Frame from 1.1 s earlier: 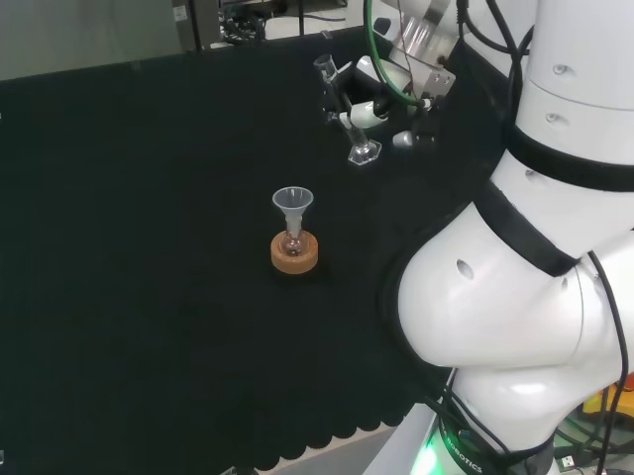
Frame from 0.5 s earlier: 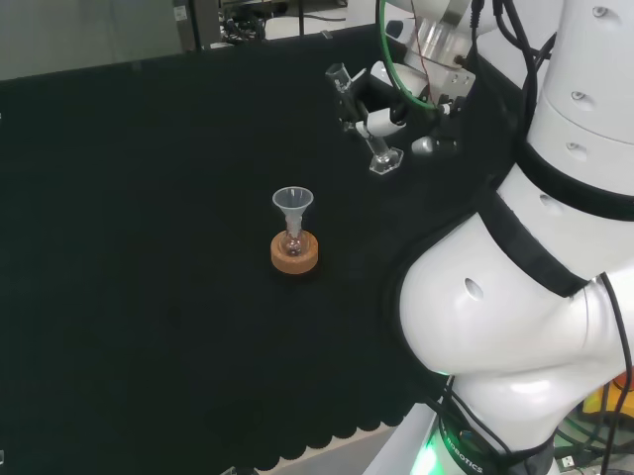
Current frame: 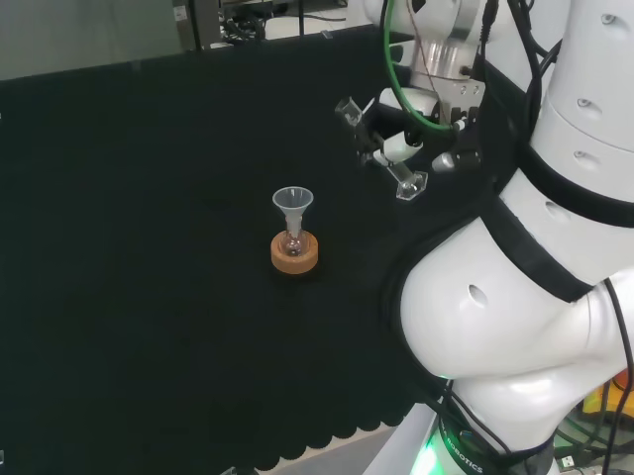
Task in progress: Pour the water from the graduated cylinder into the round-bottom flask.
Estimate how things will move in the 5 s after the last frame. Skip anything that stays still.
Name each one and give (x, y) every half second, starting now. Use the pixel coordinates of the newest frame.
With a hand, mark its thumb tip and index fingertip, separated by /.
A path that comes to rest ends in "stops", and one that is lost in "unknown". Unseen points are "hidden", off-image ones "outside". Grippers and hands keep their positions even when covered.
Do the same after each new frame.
clear glass graduated cylinder: (378, 146) (377, 175) (369, 171) (360, 169) (366, 177) (364, 187) (369, 187) (369, 184) (371, 182) (370, 182) (365, 180)
five-fingered robot hand: (365, 158)/(359, 137) (367, 189)/(355, 168) (359, 187)/(346, 166) (351, 186)/(338, 164) (357, 194)/(344, 172) (356, 203)/(343, 181) (361, 204)/(348, 182) (361, 201)/(348, 180) (363, 200)/(350, 179) (361, 200)/(348, 180) (359, 199)/(344, 179)

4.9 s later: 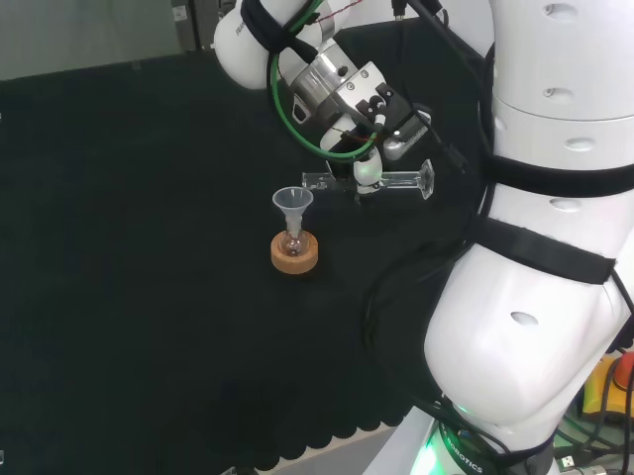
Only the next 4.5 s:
clear glass graduated cylinder: (366, 180) (365, 179) (364, 177) (362, 174) (359, 172) (358, 170) (360, 168) (362, 157) (352, 141) (290, 159)
five-fingered robot hand: (359, 199)/(344, 179) (359, 198)/(343, 178) (359, 197)/(342, 177) (357, 196)/(340, 176) (355, 195)/(338, 176) (354, 193)/(336, 174) (357, 191)/(338, 171) (354, 178)/(341, 156) (344, 162)/(331, 139) (287, 182)/(270, 157)

